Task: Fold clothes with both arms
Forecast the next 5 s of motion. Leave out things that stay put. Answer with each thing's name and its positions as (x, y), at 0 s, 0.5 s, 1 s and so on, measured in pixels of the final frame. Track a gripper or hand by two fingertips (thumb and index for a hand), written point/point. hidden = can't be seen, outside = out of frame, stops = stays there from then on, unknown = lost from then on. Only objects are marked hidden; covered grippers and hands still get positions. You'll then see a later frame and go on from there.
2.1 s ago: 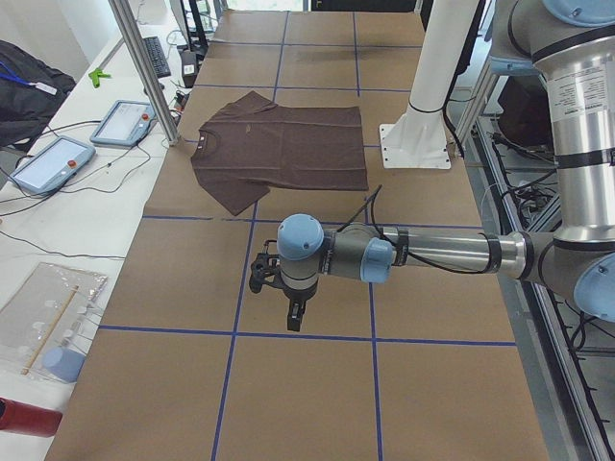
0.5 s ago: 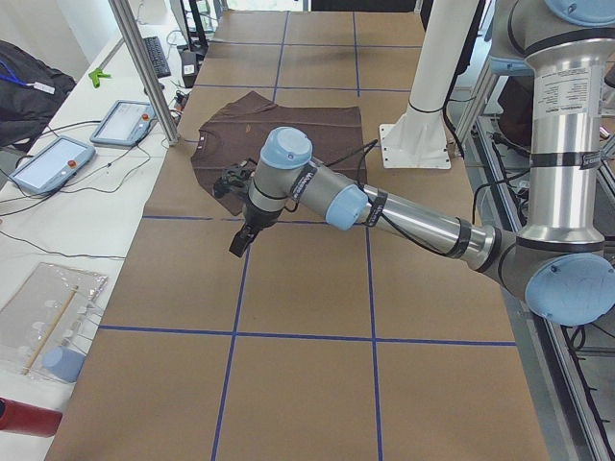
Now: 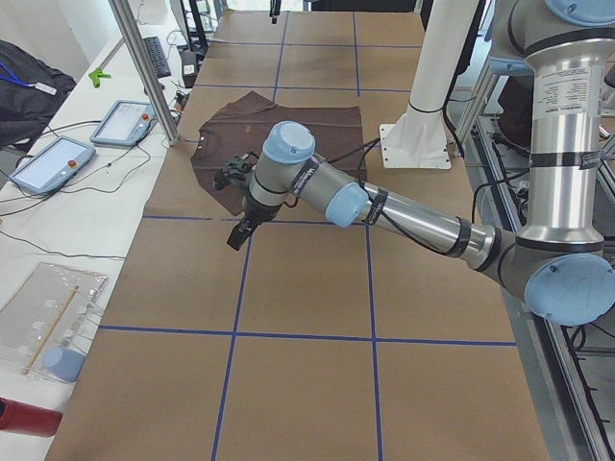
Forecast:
robot's left gripper: (235, 248)/(256, 224) (235, 247)/(256, 224) (234, 248)/(256, 224) (234, 248)/(256, 224) (234, 249)/(256, 226) (234, 250)/(256, 226) (234, 250)/(256, 227) (234, 251)/(256, 227) (234, 251)/(256, 227) (234, 251)/(256, 227) (223, 235)/(246, 213)
robot's right gripper: (277, 20)/(274, 14) (255, 63)/(256, 57) (252, 85)/(253, 79) (250, 91)/(251, 85) (252, 93)/(253, 87) (252, 94)/(254, 88) (252, 92)/(253, 91) (248, 91)/(248, 91) (246, 101)/(246, 101) (247, 109)/(248, 107) (241, 105)/(245, 93)

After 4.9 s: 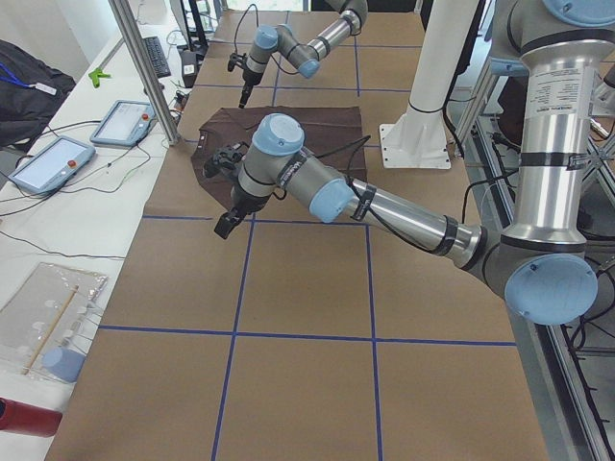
robot's left gripper: (224, 238)/(247, 216) (221, 222)/(239, 200) (228, 205)/(233, 190) (229, 198)/(230, 190) (225, 208)/(225, 200) (226, 211)/(226, 204) (227, 212)/(228, 204) (229, 213)/(230, 205) stops
robot's right gripper: (242, 108)/(246, 97) (244, 75)/(246, 64) (253, 51)/(252, 42) (255, 48)/(254, 39) stops

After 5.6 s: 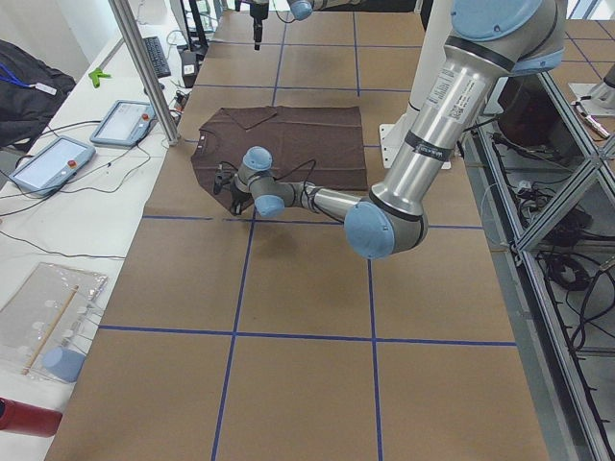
robot's left gripper: (233, 209)/(233, 209) (233, 212)/(234, 208) (233, 216)/(235, 207) (233, 216)/(235, 208) (234, 212)/(234, 212) (234, 200)/(234, 200) (243, 171)/(243, 171) (240, 159)/(240, 158) (244, 151)/(244, 150) (256, 148)/(256, 136) (266, 149)/(266, 130)
robot's right gripper: (258, 49)/(257, 40) (258, 49)/(257, 40) (258, 49)/(257, 40) (259, 49)/(258, 39) (260, 48)/(259, 39) (260, 48)/(259, 39) (260, 48)/(259, 39) (259, 48)/(258, 39) (259, 47)/(258, 38) (264, 48)/(262, 39) (272, 53)/(268, 45)

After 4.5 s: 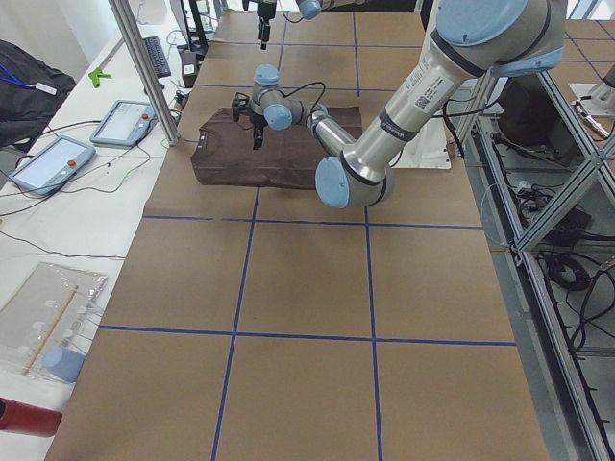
robot's left gripper: (256, 149)/(257, 135) (266, 149)/(267, 130) (278, 140)/(283, 121) (308, 147)/(312, 127) (338, 164)/(338, 147) (348, 180)/(348, 166) (358, 186)/(358, 172) (367, 187)/(365, 174) (367, 187)/(366, 175) (367, 191)/(366, 179) (367, 191)/(366, 180)
robot's right gripper: (264, 49)/(262, 39) (272, 54)/(268, 45) (279, 61)/(277, 53) (306, 75)/(309, 68) (333, 88)/(335, 82) (338, 89)/(340, 83) stops

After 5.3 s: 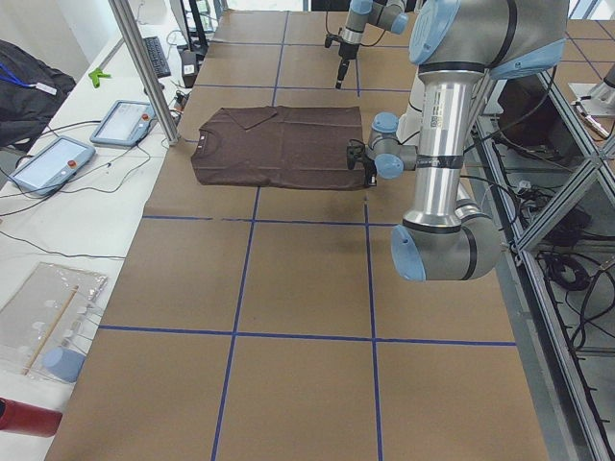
brown T-shirt: (280, 147) (280, 147) (280, 147) (280, 146) (280, 145) (280, 145) (280, 145) (280, 145) (280, 145) (285, 143) (295, 140)
person's hand: outside outside outside outside outside (28, 90)/(29, 100) (22, 87)/(21, 94) (17, 83)/(16, 89) (13, 78)/(16, 84) stops
robot's left gripper: (366, 188)/(366, 183) (365, 182)/(365, 182) (367, 170)/(367, 169) (368, 166)/(368, 165) (368, 165)/(368, 164) (368, 165)/(367, 164) (367, 164)/(367, 164) (368, 164)/(368, 164) (368, 164)/(367, 164) (368, 164)/(367, 164) (371, 154)/(371, 154)
robot's right gripper: (338, 88)/(340, 81) (339, 88)/(341, 82) (348, 98)/(351, 93) (353, 105)/(356, 100) (352, 106)/(355, 101) (352, 108)/(355, 103) (353, 108)/(355, 104) (354, 108)/(356, 104) (355, 108)/(357, 105) (355, 106)/(355, 106) (360, 89)/(360, 89)

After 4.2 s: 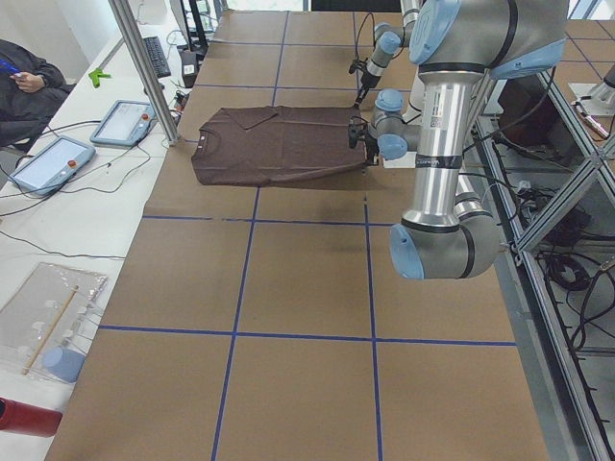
brown T-shirt: (280, 145) (290, 142) (300, 138) (305, 136) (295, 136) (285, 137) (279, 139) (275, 143) stops
person's hand: (12, 76)/(15, 82) (14, 78)/(14, 84) (16, 79)/(13, 86) (17, 81)/(13, 87) (18, 81)/(13, 87) stops
robot's left gripper: (368, 164)/(367, 164) (368, 162)/(368, 162) (380, 140)/(380, 140) (363, 127)/(363, 127) (306, 131)/(306, 131) (268, 141)/(268, 140) (250, 157)/(250, 157) (241, 170)/(241, 170) (239, 175)/(241, 170) (258, 178)/(266, 162) (296, 185)/(302, 167)
robot's right gripper: (355, 107)/(356, 107) (355, 102)/(355, 102) (368, 70)/(368, 70) (363, 56)/(363, 56) (324, 62)/(324, 62) (290, 69)/(290, 69) (272, 81)/(272, 81) (265, 92)/(265, 91) (265, 94)/(266, 93) (264, 93)/(270, 83) (266, 91)/(271, 80)

